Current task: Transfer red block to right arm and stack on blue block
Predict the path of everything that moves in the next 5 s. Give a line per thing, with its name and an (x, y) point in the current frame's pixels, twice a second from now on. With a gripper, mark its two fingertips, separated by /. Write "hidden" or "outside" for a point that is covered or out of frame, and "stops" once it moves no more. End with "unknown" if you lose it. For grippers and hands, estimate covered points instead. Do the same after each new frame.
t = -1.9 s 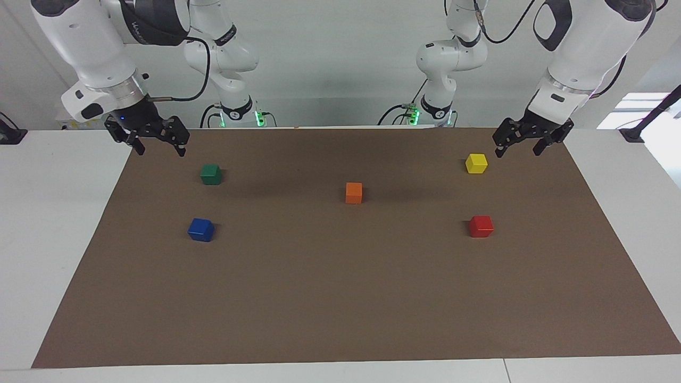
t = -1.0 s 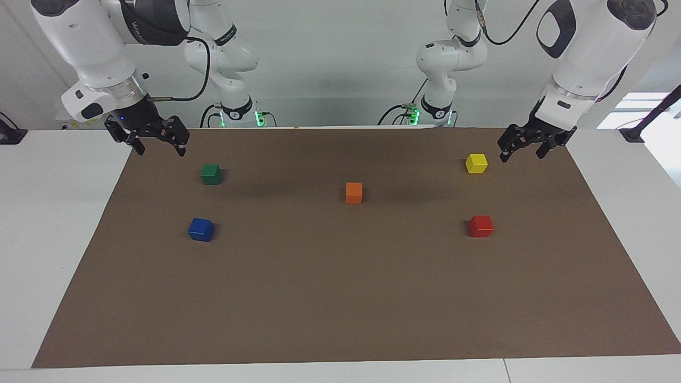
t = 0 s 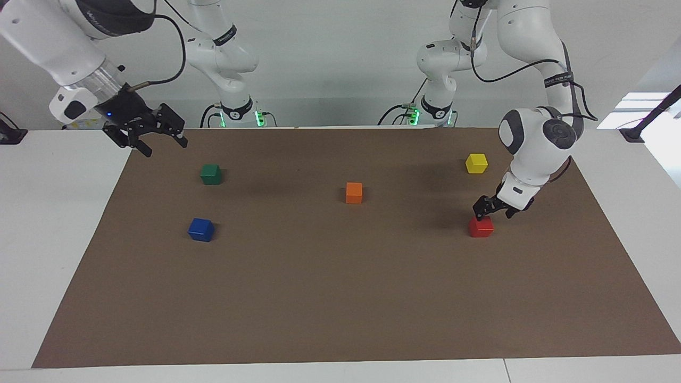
red block: (481, 226) (481, 226) (481, 226) (480, 225) (464, 198) (408, 159) (351, 140) (321, 143) (309, 145) stops
robot's left gripper: (479, 220)/(507, 217) (470, 225)/(497, 223) (468, 228)/(495, 226) (470, 229)/(484, 225) (463, 206)/(471, 196) (405, 167)/(405, 153) (351, 149)/(347, 133) (305, 151)/(300, 135) (310, 155)/(304, 139) stops
robot's right gripper: (151, 153)/(185, 145) (214, 149)/(221, 125) (254, 151)/(234, 126) (287, 158)/(256, 142) (295, 157)/(266, 140) (298, 157)/(270, 139) (300, 157)/(272, 139) (318, 158)/(294, 139) (319, 158)/(294, 139) (320, 160)/(297, 141) (321, 157)/(307, 146)

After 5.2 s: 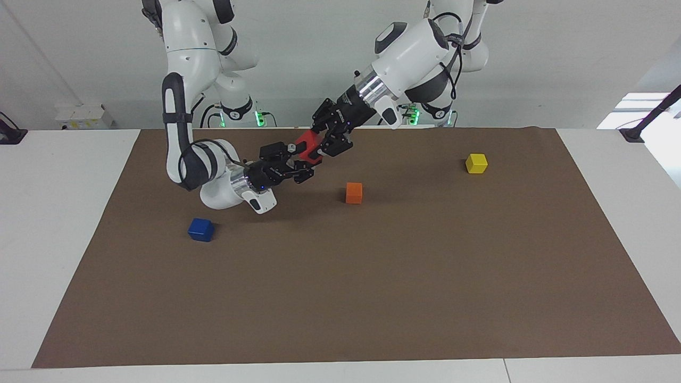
red block: (309, 146) (309, 149) (297, 142) (218, 149) (144, 186) (153, 223) (181, 231) (189, 226) stops
robot's left gripper: (310, 157)/(304, 141) (323, 158)/(315, 129) (410, 166)/(397, 139) (485, 182)/(480, 162) (515, 188)/(530, 171) (522, 204)/(549, 191) (500, 199)/(529, 189) (500, 168)/(528, 157) (504, 158)/(532, 146) (501, 154)/(530, 145) (497, 154)/(526, 145)
robot's right gripper: (321, 158)/(307, 146) (321, 162)/(309, 149) (304, 155)/(302, 140) (213, 160)/(227, 149) (118, 195)/(143, 193) (148, 237)/(170, 237) (171, 241)/(191, 241) (181, 234)/(200, 234) stops

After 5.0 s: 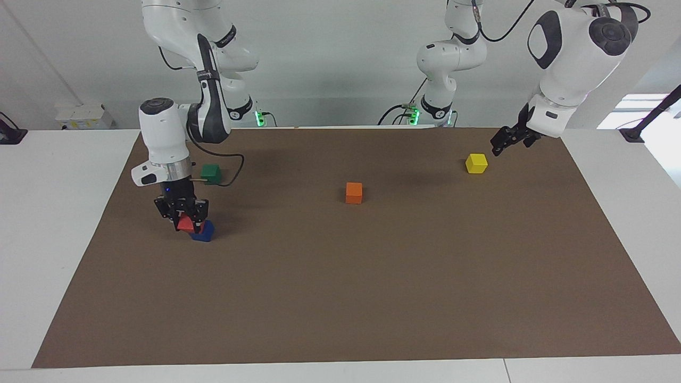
robot's right gripper: (180, 229)/(197, 232) (180, 228)/(197, 231) (181, 227)/(197, 229) (180, 225)/(196, 229) (175, 226)/(191, 229) (176, 227)/(192, 231) (179, 229)/(196, 232) (181, 230)/(197, 233) (179, 228)/(199, 232) (173, 224)/(202, 230) (166, 201)/(197, 206)

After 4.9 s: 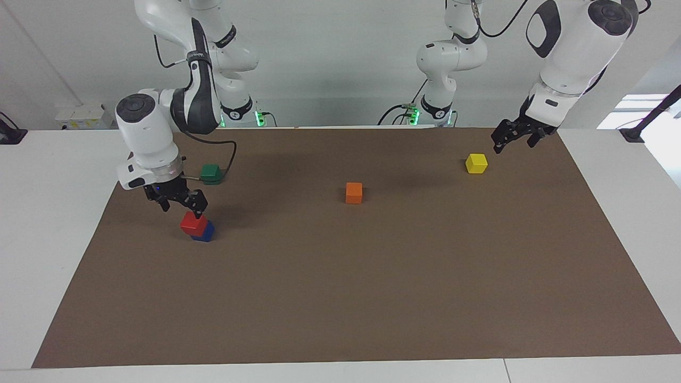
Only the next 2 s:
robot's right gripper: (167, 209)/(197, 216) (158, 164)/(192, 165) (144, 151)/(181, 153) (138, 156)/(175, 159) (137, 156)/(174, 159)

